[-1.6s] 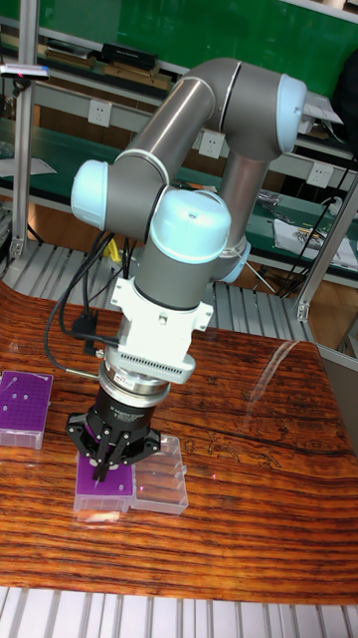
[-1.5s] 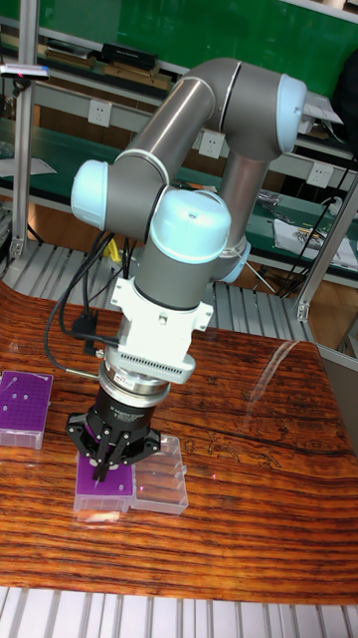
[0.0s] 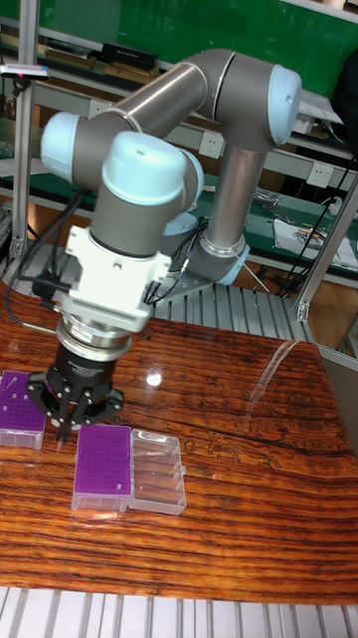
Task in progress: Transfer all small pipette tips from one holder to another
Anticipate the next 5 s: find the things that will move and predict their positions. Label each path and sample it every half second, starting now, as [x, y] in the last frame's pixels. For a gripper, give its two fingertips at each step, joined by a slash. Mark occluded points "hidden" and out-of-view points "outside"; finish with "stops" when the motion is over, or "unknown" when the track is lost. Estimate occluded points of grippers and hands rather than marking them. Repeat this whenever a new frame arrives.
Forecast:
small clear pipette tip: [60, 443] [44, 431] [28, 419] [18, 410] [15, 405] [14, 403] [15, 402] [16, 402] [16, 405] [15, 409] [14, 413]
black two-finger gripper: [58, 441]/[65, 442] [42, 429]/[49, 430] [25, 416]/[32, 417] [15, 408]/[22, 409] [12, 403]/[19, 404] [11, 401]/[18, 402] [12, 400]/[19, 401] [13, 399]/[20, 400] [12, 403]/[19, 404] [12, 407]/[19, 408] [11, 410]/[18, 411]

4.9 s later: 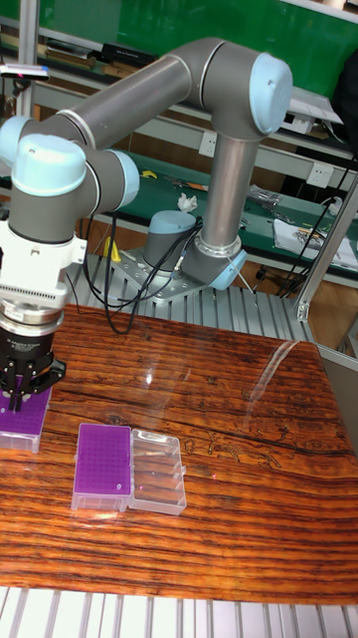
black two-finger gripper: [11, 410]/[18, 412] [8, 410]/[19, 411] [9, 411]/[23, 412] [21, 419]/[34, 421] [50, 440]/[62, 441] [76, 459]/[87, 460] [87, 470]/[98, 471] [87, 472]/[95, 473] [86, 474]/[91, 475] [93, 478]/[98, 478] [103, 482]/[108, 482]

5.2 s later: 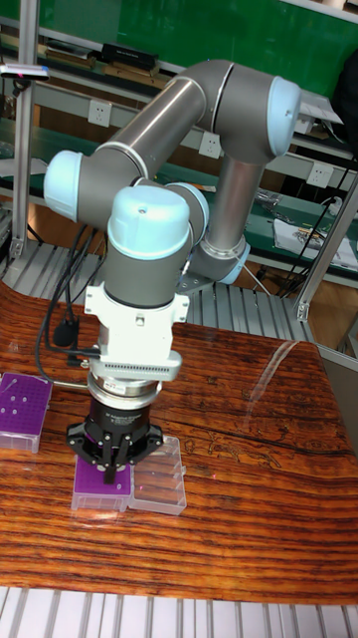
black two-finger gripper: [106, 483]/[111, 484] [107, 488]/[124, 488] [108, 492]/[131, 492] [109, 493]/[129, 493] [109, 494]/[127, 494] [110, 494]/[127, 494] [112, 494]/[128, 494] [113, 494]/[128, 495] [114, 494]/[127, 495] [115, 495]/[124, 495] [114, 495]/[122, 495]

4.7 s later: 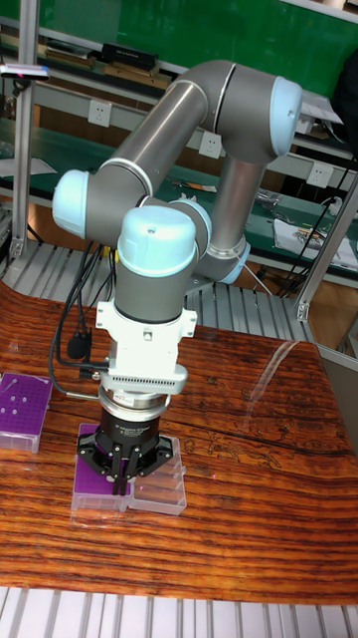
small clear pipette tip: [119, 491] [117, 490] [115, 489] [110, 487] [92, 475] [73, 463] [55, 451] [40, 441] [33, 426] [29, 420] [28, 418]
purple tip box with clear lid: [129, 469] [127, 471] [125, 473] [124, 474] stops
black two-finger gripper: [115, 495]/[123, 496] [113, 494]/[121, 495] [111, 493]/[119, 494] [106, 490]/[113, 492] [88, 478]/[95, 480] [69, 466]/[77, 468] [51, 454]/[58, 456] [36, 444]/[43, 446] [29, 430]/[36, 431] [25, 423]/[33, 424] [23, 421]/[31, 423]

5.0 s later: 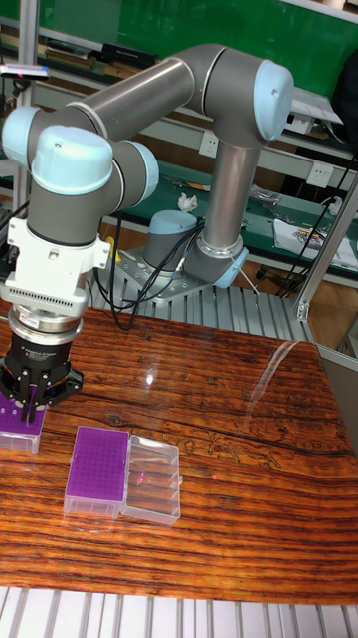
small clear pipette tip: [28, 418] [29, 421] [30, 414] [30, 410] [28, 407] [27, 407] [27, 407] [27, 408] [27, 409] [25, 411] [26, 412]
black two-finger gripper: [23, 421]/[31, 423] [25, 423]/[32, 425] [26, 417]/[33, 418] [25, 413]/[33, 415] [24, 410]/[32, 412] [23, 410]/[31, 412] [23, 410]/[30, 412] [23, 411]/[30, 412] [22, 411]/[30, 413] [20, 414]/[28, 415] [22, 415]/[29, 417]

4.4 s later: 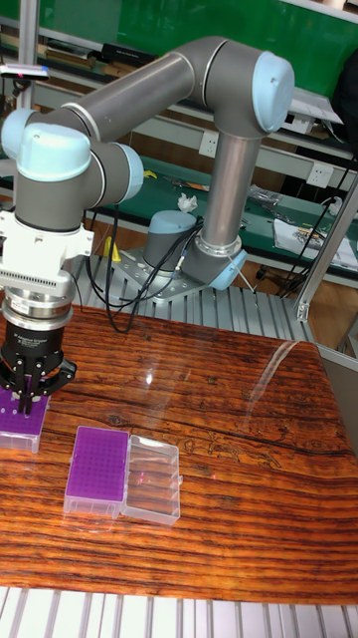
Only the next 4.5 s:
small clear pipette tip: [25, 410] [26, 412] [27, 414] [28, 417] [29, 420] [29, 419] [28, 412] [26, 405] [26, 407] [26, 413]
black two-finger gripper: [20, 413]/[27, 415] [21, 415]/[29, 417] [23, 417]/[30, 419] [24, 420]/[31, 422] [25, 423]/[32, 424] [26, 422]/[32, 423] [24, 415]/[31, 417] [22, 408]/[29, 410] [22, 410]/[29, 411] [22, 417]/[29, 418]

